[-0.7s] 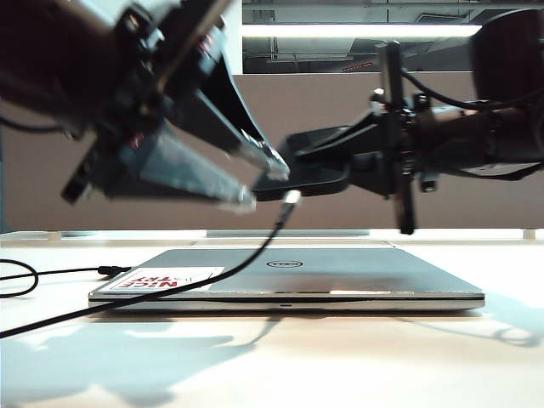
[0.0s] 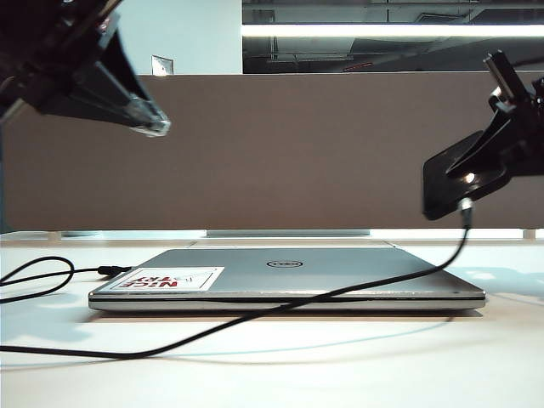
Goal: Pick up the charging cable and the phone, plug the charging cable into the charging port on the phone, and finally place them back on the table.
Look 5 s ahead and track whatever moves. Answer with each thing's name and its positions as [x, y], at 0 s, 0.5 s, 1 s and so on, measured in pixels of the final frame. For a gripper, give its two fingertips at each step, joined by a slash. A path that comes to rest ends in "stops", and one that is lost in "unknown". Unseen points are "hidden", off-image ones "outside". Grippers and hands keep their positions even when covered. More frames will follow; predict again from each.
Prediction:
black smartphone: [467, 173] [487, 227] [492, 253] [487, 260] [491, 278] stops
black charging cable: [208, 327] [228, 347] [234, 354] [231, 350] stops
robot's left gripper: [162, 128]/[165, 126] [150, 125]/[152, 123] [150, 125]/[152, 123] [150, 125]/[152, 123] [148, 119]/[151, 117] [127, 148]/[129, 147] [106, 219]/[108, 219] [126, 179]/[129, 179] [143, 80]/[145, 79] [140, 35]/[143, 33] [141, 34]/[143, 32]
robot's right gripper: [452, 178]/[455, 182] [475, 223]/[479, 227] [484, 261]/[488, 264] [494, 231]/[517, 242] [514, 165]/[516, 166] [498, 74]/[499, 75] outside outside outside outside outside

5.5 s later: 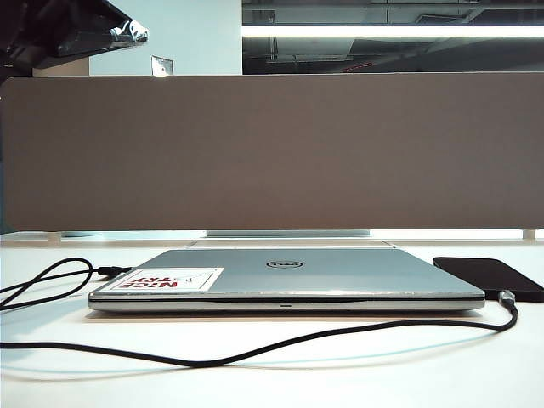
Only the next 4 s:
robot's left gripper: [141, 34]/[143, 33] [137, 36]/[139, 35] outside outside outside outside outside stops

